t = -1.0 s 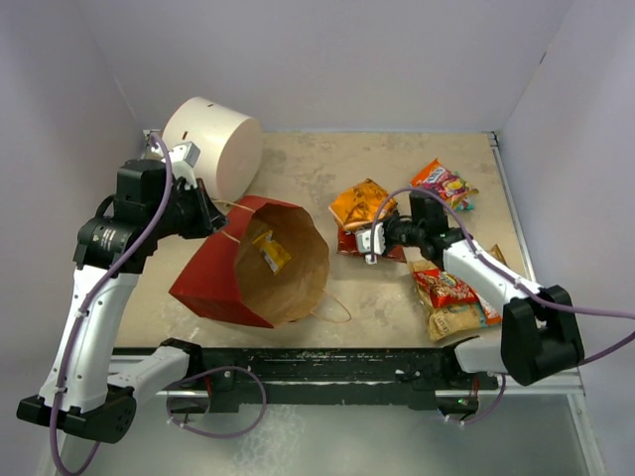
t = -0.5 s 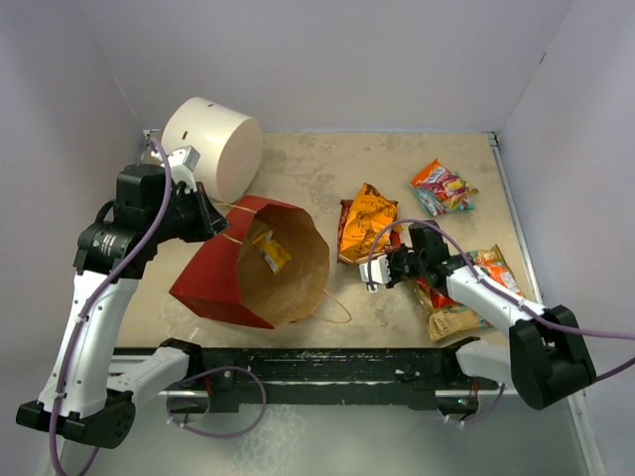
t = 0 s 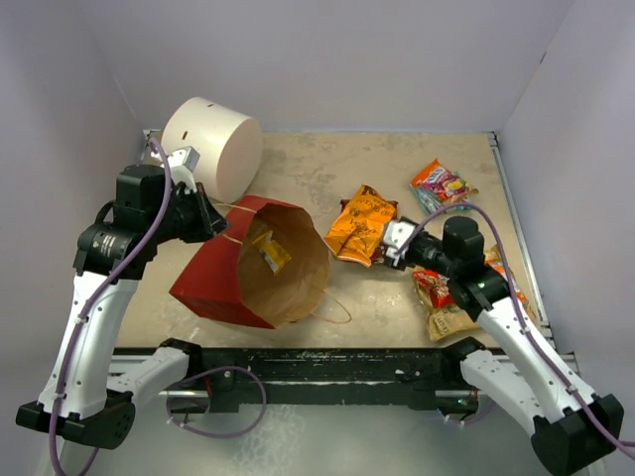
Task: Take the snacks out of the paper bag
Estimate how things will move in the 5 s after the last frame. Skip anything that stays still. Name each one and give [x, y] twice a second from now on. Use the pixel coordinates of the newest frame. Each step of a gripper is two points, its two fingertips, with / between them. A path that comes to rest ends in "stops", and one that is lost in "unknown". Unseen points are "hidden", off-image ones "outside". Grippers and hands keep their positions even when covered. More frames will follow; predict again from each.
red paper bag: [254, 262] [249, 266] [243, 270] [238, 277] [234, 282] [240, 272] [241, 271] [242, 270] [245, 270] [247, 268] [252, 261]
small yellow snack packet: [271, 251] [268, 253] [264, 257] [258, 264] [256, 268] [263, 258] [262, 255] hidden hidden hidden [299, 241]
robot's left gripper: [230, 223]/[230, 223] [230, 235]/[230, 235] [225, 248]/[225, 248] [220, 267]/[220, 267] [229, 253]/[229, 253] [245, 230]/[245, 230] [245, 231]/[245, 231] [245, 232]/[245, 232] [244, 230]/[244, 230] [242, 226]/[242, 226] [250, 207]/[250, 207]
robot's right gripper: [375, 248]/[383, 227] [348, 202]/[364, 201] [346, 213]/[359, 216] [336, 206]/[356, 199] [301, 273]/[314, 250] [283, 295]/[300, 273] [258, 276]/[279, 253] [246, 256]/[267, 236] [257, 254]/[266, 246] [264, 257]/[268, 252] [296, 251]/[300, 247]

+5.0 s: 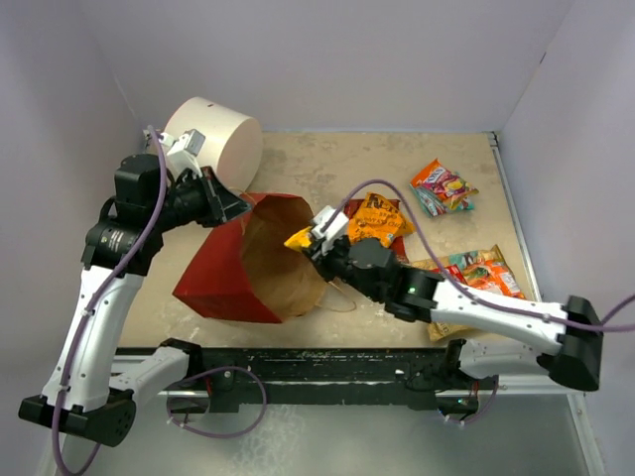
red paper bag: [253, 260] [261, 244] [288, 243] [288, 249] [287, 251] [285, 254] [285, 263] [286, 263] [272, 268] [264, 267] [261, 267]
small yellow snack packet: [303, 239] [377, 170] [374, 171] [369, 174] [365, 179] [361, 185] [363, 195] [370, 213] [371, 227] stops
robot's left gripper: [252, 205]/[252, 205] [262, 166]/[262, 166] [258, 186]/[258, 186] [228, 233]/[228, 233] [243, 231]/[243, 231] [265, 226]/[265, 226] [280, 236]/[280, 236] [282, 243]/[282, 243] [243, 235]/[269, 241] [206, 233]/[242, 228] [174, 251]/[212, 234]
robot's right gripper: [304, 247]/[308, 243] [372, 177]/[377, 176] [370, 175]/[374, 175] [361, 179]/[365, 178] [357, 181]/[361, 181] [357, 188]/[361, 187] [359, 194]/[363, 194] [368, 212]/[372, 212] [365, 222]/[376, 221] [359, 203]/[392, 200] [366, 182]/[404, 178]

